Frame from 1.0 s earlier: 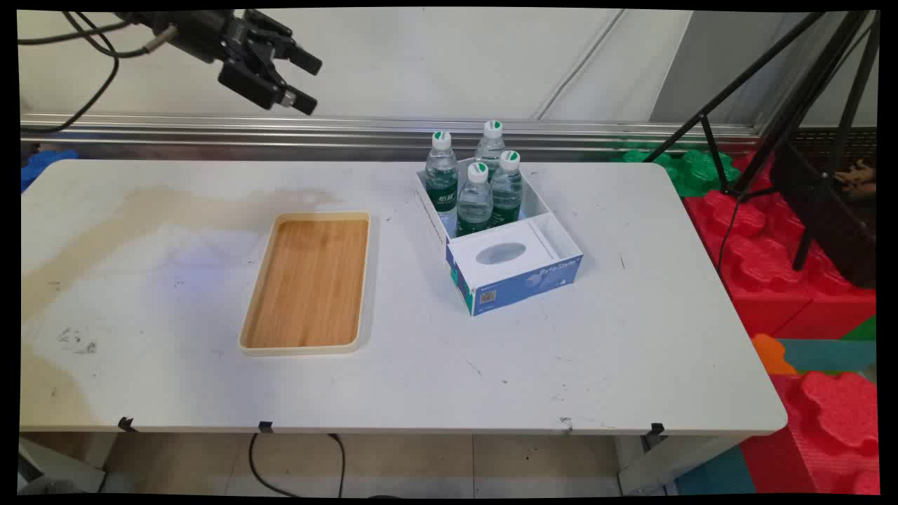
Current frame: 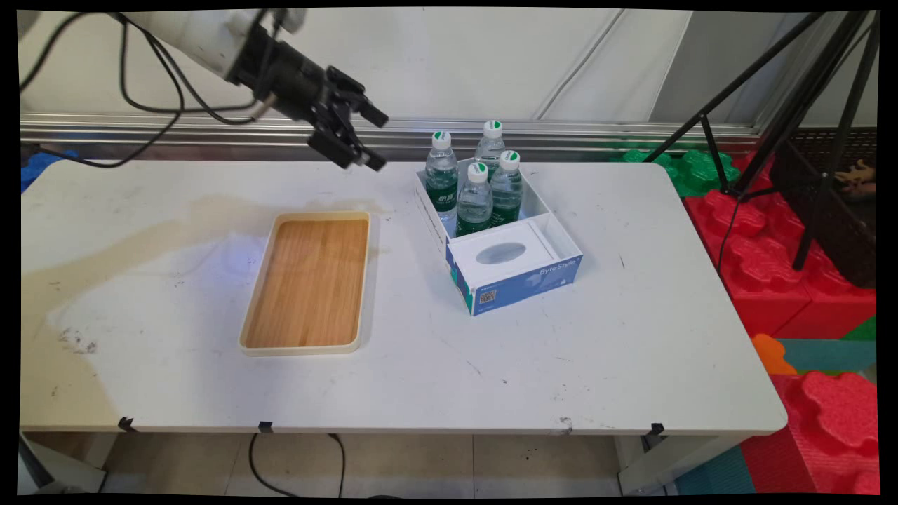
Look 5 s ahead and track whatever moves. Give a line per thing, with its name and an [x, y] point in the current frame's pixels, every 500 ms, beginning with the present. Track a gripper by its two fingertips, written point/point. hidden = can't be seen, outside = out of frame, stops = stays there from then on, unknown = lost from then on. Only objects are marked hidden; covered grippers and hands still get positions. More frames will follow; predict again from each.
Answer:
clear water bottle with green label: [474, 209] [474, 209] [474, 209] [475, 209] [475, 208] [472, 195] [467, 178] [462, 161] [427, 150] [391, 139] [358, 136]
black robot gripper: [380, 164]/[384, 121] [414, 185]/[414, 143] [447, 205]/[444, 165] [467, 215]/[462, 177] [477, 217]/[472, 182] [478, 204]/[473, 172] [476, 186]/[471, 156] [474, 168]/[469, 140] [438, 157]/[434, 128] [399, 146]/[396, 116] [364, 143]/[363, 112]

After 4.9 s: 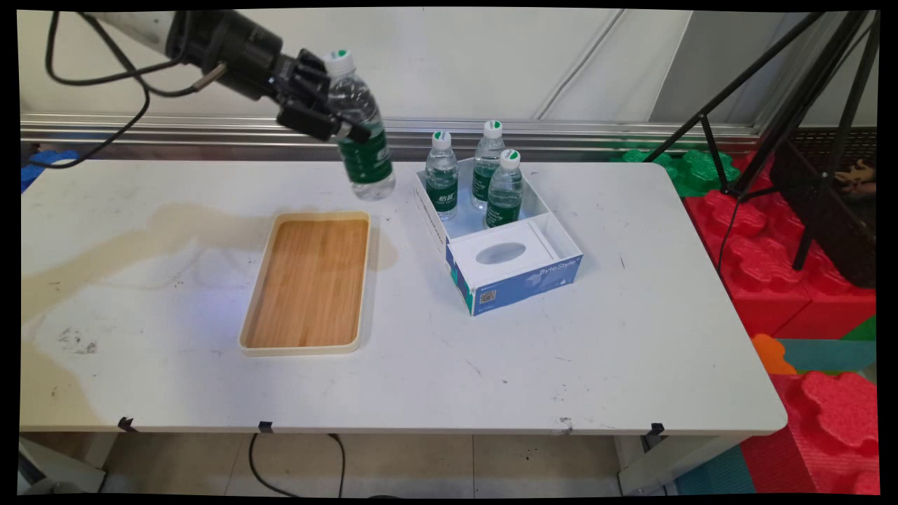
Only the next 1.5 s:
clear water bottle with green label: [359, 129] [351, 178] [342, 228] [337, 261]
black robot gripper: [365, 136]/[363, 105] [357, 186]/[357, 155] [349, 236]/[351, 205] [344, 269]/[347, 238]

